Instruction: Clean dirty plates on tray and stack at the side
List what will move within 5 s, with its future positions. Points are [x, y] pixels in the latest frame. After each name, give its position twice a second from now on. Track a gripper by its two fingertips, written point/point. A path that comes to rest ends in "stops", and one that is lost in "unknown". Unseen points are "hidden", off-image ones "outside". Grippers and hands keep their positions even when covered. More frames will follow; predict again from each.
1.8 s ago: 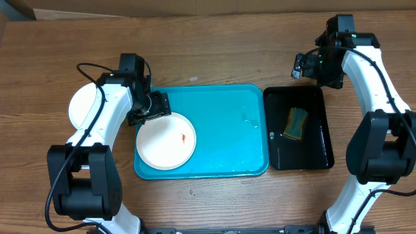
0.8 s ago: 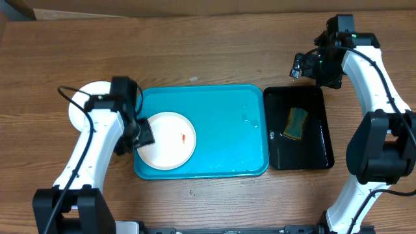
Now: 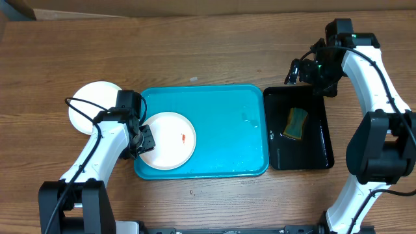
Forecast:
white plate with red stain: [166, 141] [174, 137] [188, 131] [191, 131] [191, 131] [191, 131] [191, 131] [191, 131] [192, 130] [195, 129] [197, 128]
green and yellow sponge: [296, 124] [296, 124] [296, 124] [296, 124] [296, 124] [296, 124] [296, 124] [296, 125] [293, 123] [288, 120] [283, 116]
robot's left gripper: [133, 151]/[145, 146] [139, 151]/[151, 147] [159, 143]/[173, 138] [152, 131]/[169, 127] [152, 134]/[168, 130] [151, 133]/[168, 129] [151, 128]/[169, 124] [153, 127]/[167, 124] [160, 128]/[166, 127] [166, 132]/[170, 131] [168, 131]/[168, 131]
robot's right gripper: [286, 83]/[313, 93] [286, 86]/[313, 96] [286, 87]/[313, 98] [301, 93]/[322, 102] [287, 119]/[309, 125] [292, 121]/[305, 126] [289, 120]/[308, 126] [299, 124]/[300, 125] [300, 124]/[300, 124] [300, 125]/[300, 125] [298, 120]/[298, 120]

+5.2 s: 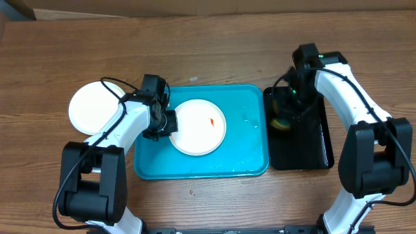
white plate with red stain: [198, 127] [198, 127] [198, 127] [198, 127] [198, 128] [198, 128] [198, 128] [198, 128] [198, 127] [198, 126] [160, 91]
green and yellow sponge: [281, 115] [222, 113] hidden [213, 122] [210, 123] [205, 125] [213, 103] [288, 109] [289, 113] [291, 116] [291, 117]
robot's left gripper: [168, 131]/[168, 131] [168, 131]/[168, 131] [168, 131]/[168, 131] [168, 132]/[168, 132] [168, 132]/[168, 132] [168, 133]/[168, 133] [166, 133]/[170, 133] [164, 131]/[173, 129] [162, 131]/[175, 129] [168, 131]/[170, 131] [144, 105]/[145, 105]
robot's right gripper: [280, 116]/[280, 116] [218, 116]/[219, 116] [220, 115]/[221, 115] [217, 120]/[218, 120] [218, 122]/[218, 122] [202, 129]/[202, 129] [214, 106]/[214, 106] [288, 111]/[288, 111] [285, 112]/[304, 113] [304, 86]/[334, 95] [307, 84]/[337, 94]

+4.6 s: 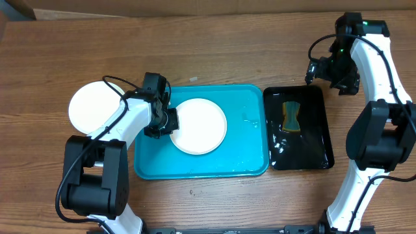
white plate with red stain: [198, 126] [151, 82] [126, 71] [198, 83] [270, 96] [280, 108] [250, 119] [126, 93] [99, 101] [99, 105] [99, 107]
robot's left gripper: [170, 130]/[170, 130] [124, 94]/[124, 94] [100, 85]/[100, 85] [209, 76]/[210, 76] [270, 89]/[270, 90] [284, 98]/[284, 98] [225, 101]/[225, 101] [93, 96]/[93, 96] [72, 119]/[73, 119] [85, 116]/[105, 95] [115, 102]/[136, 87]

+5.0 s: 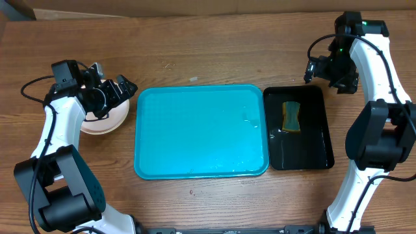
robot's left gripper: [115, 102]/[136, 87] [115, 102]/[136, 87] [115, 102]/[136, 87] [115, 102]/[136, 87] [115, 102]/[136, 87] [115, 102]/[136, 87] [115, 102]/[136, 87] [115, 102]/[136, 87] [115, 102]/[136, 87] [113, 101]/[135, 86] [74, 84]/[111, 72]
robot's right gripper: [307, 83]/[337, 93] [299, 33]/[339, 38] [377, 126]/outside [363, 141]/[409, 145] [311, 133]/[354, 120] [294, 135]/[329, 125] [292, 137]/[326, 129] stops

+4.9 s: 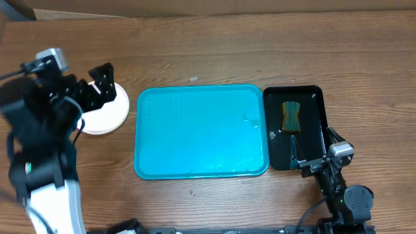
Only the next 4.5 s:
robot's left gripper: [78, 77]/[113, 67] [97, 127]/[136, 121] [94, 128]/[137, 132] [115, 133]/[149, 133] [117, 137]/[152, 137] stops

